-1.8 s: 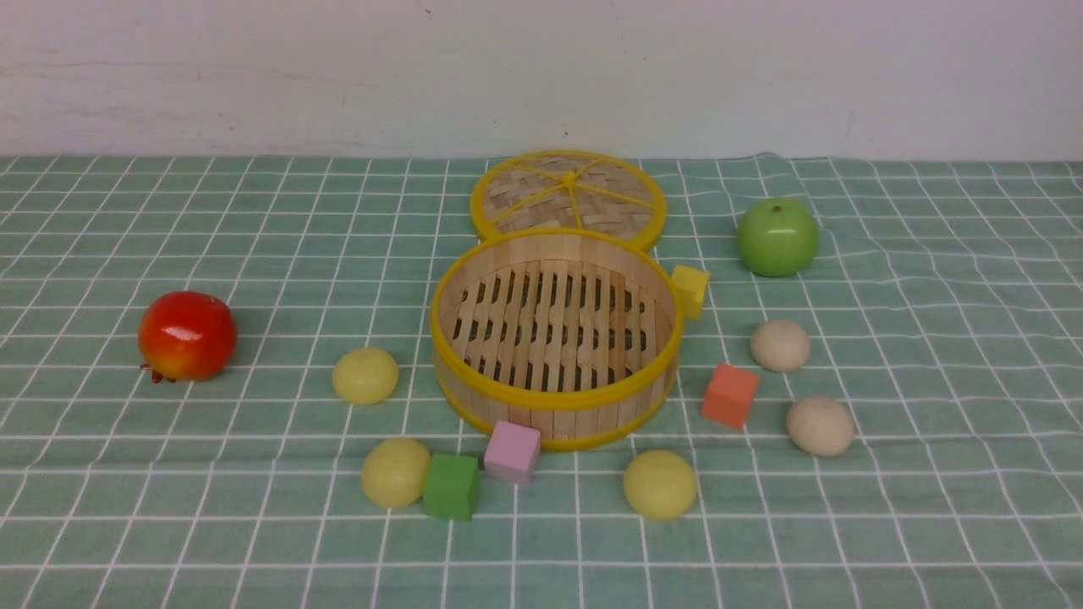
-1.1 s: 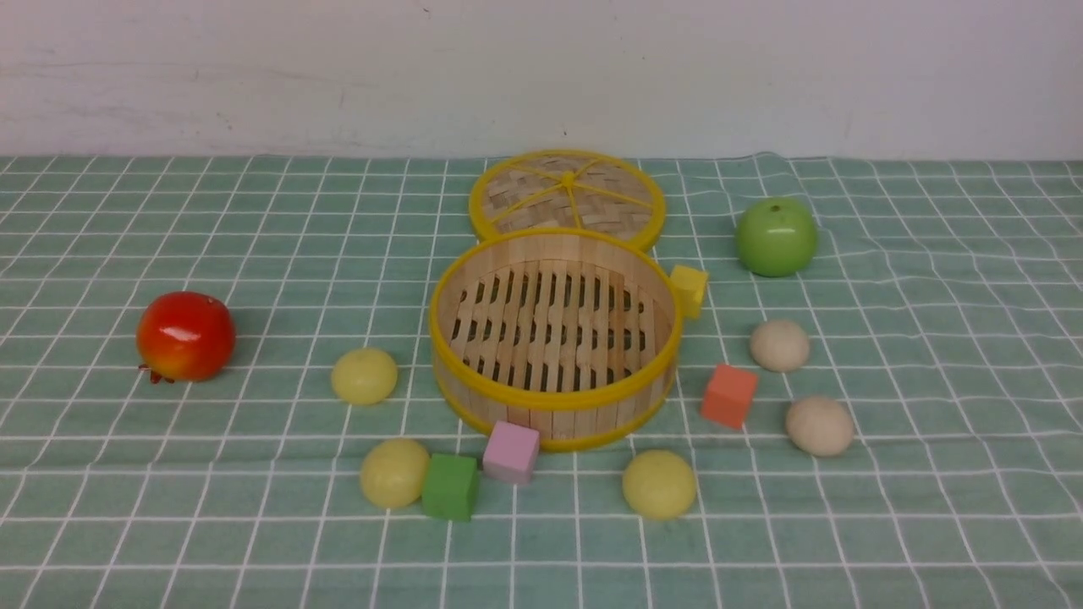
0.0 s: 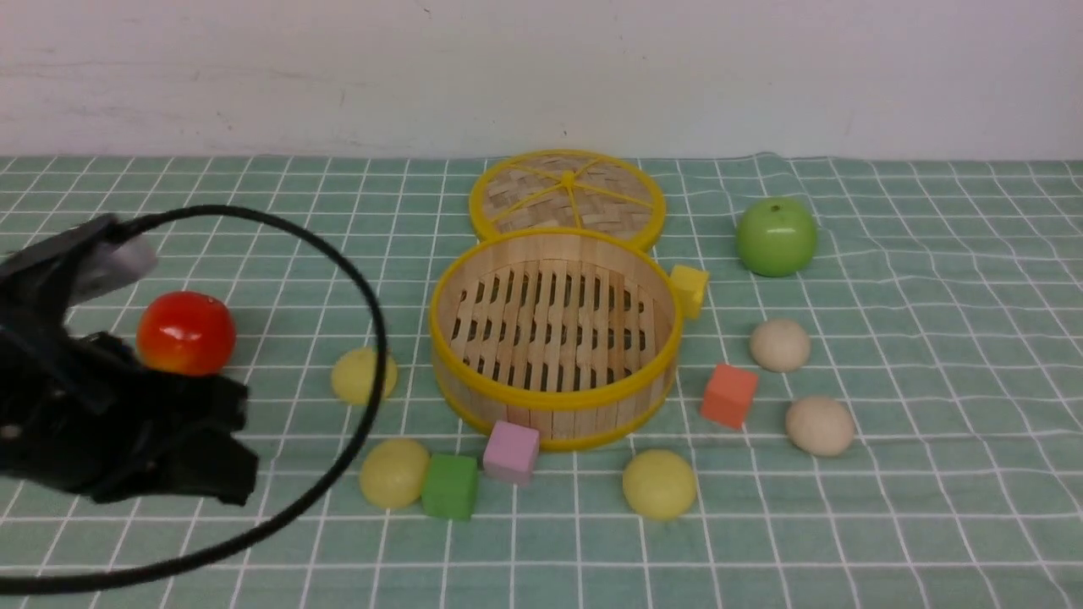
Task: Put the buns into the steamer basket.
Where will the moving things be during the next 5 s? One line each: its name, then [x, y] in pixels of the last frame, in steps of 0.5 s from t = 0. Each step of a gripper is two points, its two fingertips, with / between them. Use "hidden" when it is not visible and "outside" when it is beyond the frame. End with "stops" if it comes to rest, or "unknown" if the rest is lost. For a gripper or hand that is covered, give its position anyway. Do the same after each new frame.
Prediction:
yellow bun: [396, 472] [396, 472] [394, 471] [431, 434] [494, 374] [522, 352] stops
yellow bun: [364, 376] hidden hidden hidden [364, 376] [364, 376] [364, 376] [364, 376] [364, 376] [359, 356] [436, 311]
robot's left gripper: [240, 478]/[240, 478] [369, 451]/[369, 451] [380, 446]/[413, 451] [387, 442]/[387, 442] [498, 301]/[499, 301] [518, 343]/[527, 345] [470, 247]/[508, 250] [362, 357]/[380, 359] [353, 348]/[386, 354] [364, 360]/[368, 360] [477, 248]/[478, 248]

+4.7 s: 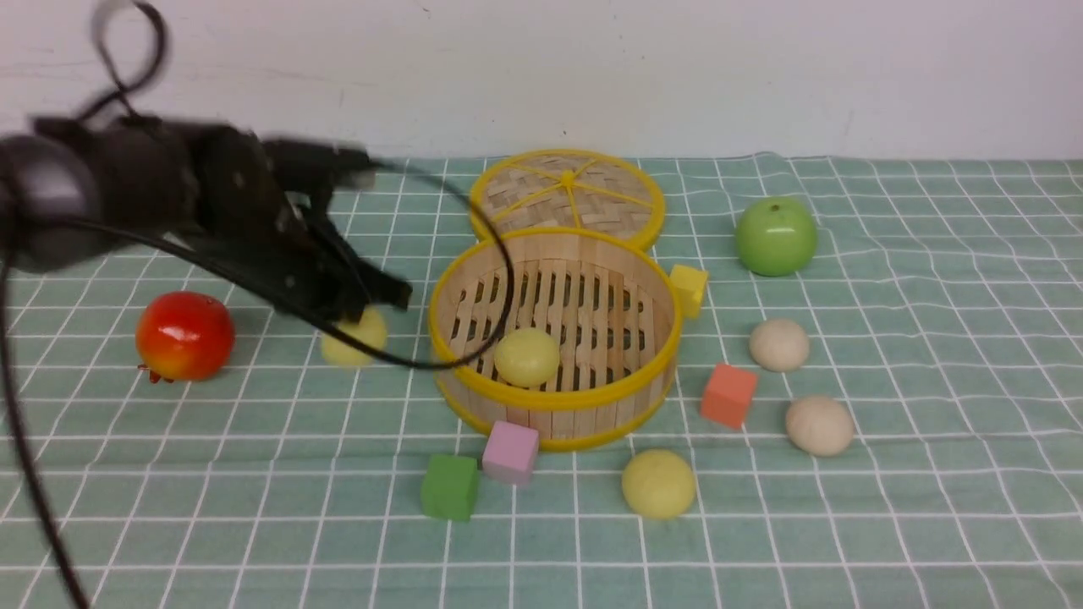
yellow bun: [354, 337] [491, 294] [478, 307] [469, 316] stops
robot's left gripper: [357, 313]/[357, 313] [500, 269]/[500, 269] [474, 287]/[474, 287] [463, 274]/[497, 286] [612, 396]/[642, 412] [607, 390]/[617, 395] [413, 377]/[413, 377] [197, 539]/[197, 539] outside outside outside
robot's right gripper: outside outside outside outside outside outside outside outside outside [871, 494]/[873, 493] [642, 468]/[676, 452]

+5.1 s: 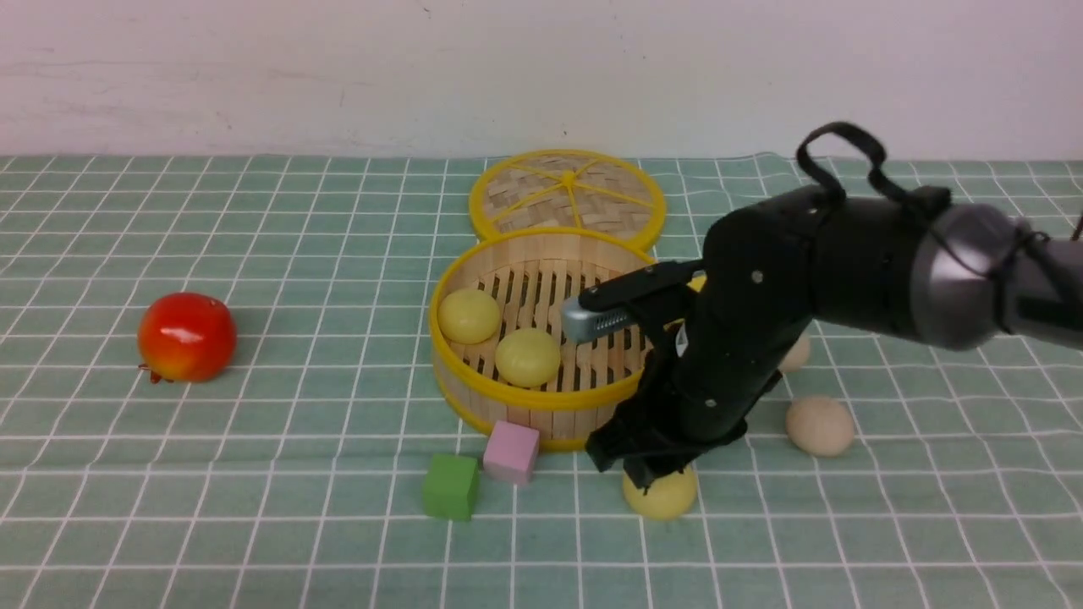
yellow bun: [658, 484] [662, 487] [631, 391] [609, 340] [602, 351] stops
white bun: [819, 425] [819, 425] [819, 425] [819, 425] [819, 425] [820, 425] [822, 425] [822, 426] [804, 409] [715, 313] [622, 273]
robot's right gripper: [632, 473]/[668, 456] [640, 480]/[663, 467] [662, 419]/[665, 418] [595, 330]/[597, 328] [588, 346]/[617, 326] [814, 300]/[861, 280] [797, 394]/[833, 388] [800, 407]/[834, 402] [811, 410]/[815, 410] [798, 330]/[802, 330] [614, 246]/[618, 245]

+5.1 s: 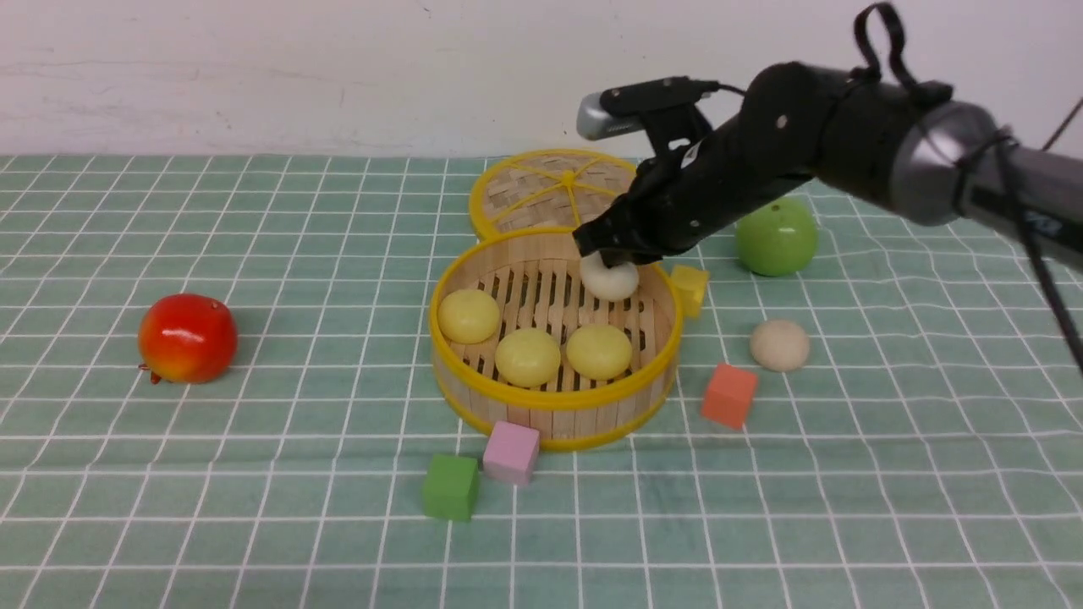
white bun: [609, 272] [598, 291] [588, 293] stops
white bun: [780, 345] [780, 345] [780, 345] [780, 345] [777, 343] [761, 316] [687, 250] [534, 258] [526, 284] [528, 294] [528, 294]
robot's right gripper: [608, 251]/[612, 250] [585, 284]/[605, 279] [682, 207]/[736, 184] [782, 308]/[824, 303] [763, 326]/[803, 321] [769, 332]/[783, 329] [677, 215]/[681, 215] [515, 245]/[521, 244] [507, 281]/[542, 271] [569, 236]/[612, 224] [901, 314]/[908, 312]

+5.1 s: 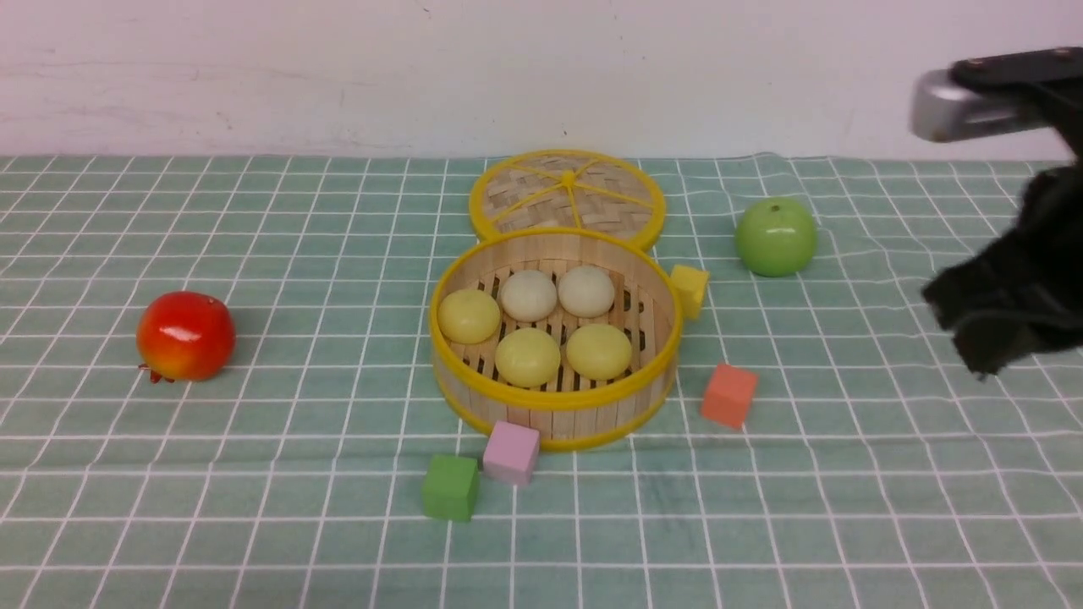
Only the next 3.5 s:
robot's right gripper: [963, 346]/[971, 344] outside outside outside stops

